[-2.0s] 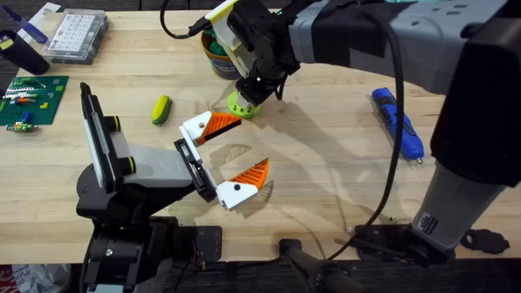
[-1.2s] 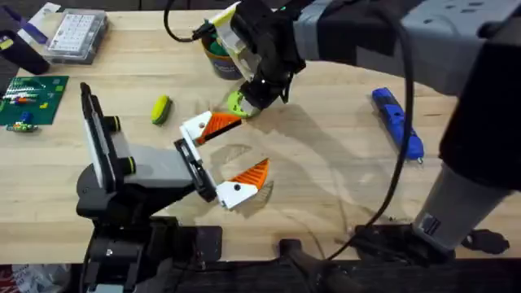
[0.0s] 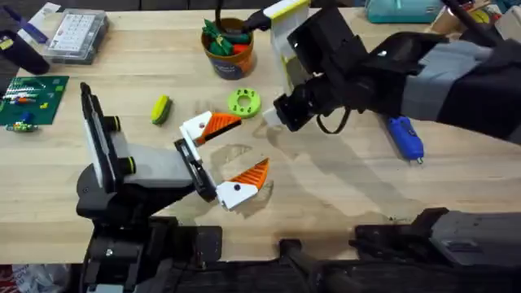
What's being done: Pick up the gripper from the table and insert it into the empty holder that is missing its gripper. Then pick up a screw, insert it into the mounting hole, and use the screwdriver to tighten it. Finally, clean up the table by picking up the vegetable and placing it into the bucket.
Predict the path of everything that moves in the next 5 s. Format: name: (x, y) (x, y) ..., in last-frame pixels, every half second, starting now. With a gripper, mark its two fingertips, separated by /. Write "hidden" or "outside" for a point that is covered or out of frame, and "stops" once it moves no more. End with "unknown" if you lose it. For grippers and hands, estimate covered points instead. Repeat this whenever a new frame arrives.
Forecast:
robot's right gripper: (269, 115)/(273, 112) (246, 109)/(274, 88) (239, 97)/(250, 90) (236, 86)/(246, 79) (237, 91)/(245, 86) (241, 89)/(241, 89) (241, 89)/(241, 89) (231, 71)/(231, 71) (223, 78)/(239, 65) (229, 98)/(245, 84) (233, 98)/(243, 89)

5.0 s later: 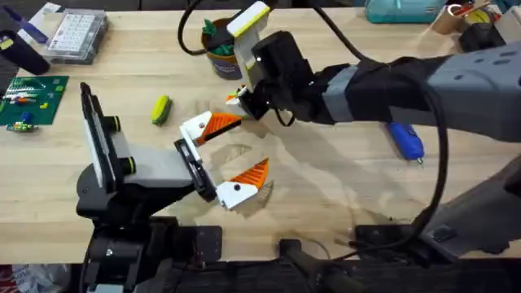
robot's right gripper: (233, 98)/(243, 89) (235, 95)/(245, 86) (234, 94)/(245, 86) (235, 97)/(244, 89) (239, 93)/(239, 93) (239, 72)/(239, 72) (234, 73)/(249, 61) (235, 100)/(248, 89) (230, 97)/(243, 86) (230, 94)/(242, 84) (236, 88)/(236, 88)

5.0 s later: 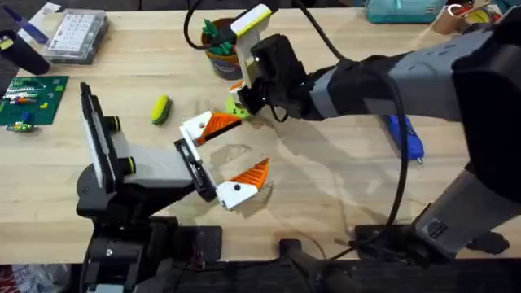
robot's right gripper: (236, 88)/(236, 88) (236, 87)/(236, 87) (232, 63)/(232, 63) (223, 56)/(223, 56) (177, 69)/(177, 69) (201, 73)/(201, 73) (185, 78)/(185, 78) (177, 93)/(177, 93) (178, 103)/(178, 103) (184, 110)/(184, 110) (192, 110)/(192, 110)

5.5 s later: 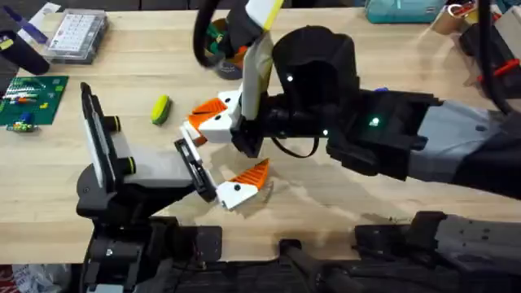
robot's left gripper: (242, 124)/(268, 161) (242, 124)/(268, 161) (243, 124)/(268, 161) (242, 124)/(268, 161) (242, 124)/(268, 161) (242, 124)/(268, 161) (242, 124)/(268, 161) (242, 124)/(268, 161) (242, 124)/(268, 161) (243, 125)/(267, 160) (254, 141)/(254, 141)
robot's right gripper: (193, 118)/(193, 118) (195, 121)/(195, 121) (199, 125)/(199, 125) (188, 140)/(211, 105) (176, 139)/(202, 97) (179, 130)/(210, 90) (192, 110)/(226, 74) stops

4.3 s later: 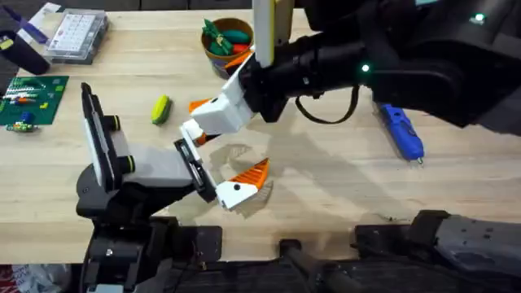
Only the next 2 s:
robot's left gripper: (242, 124)/(268, 161) (254, 141)/(254, 141) (254, 141)/(254, 141) (254, 141)/(254, 141) (245, 129)/(264, 155)

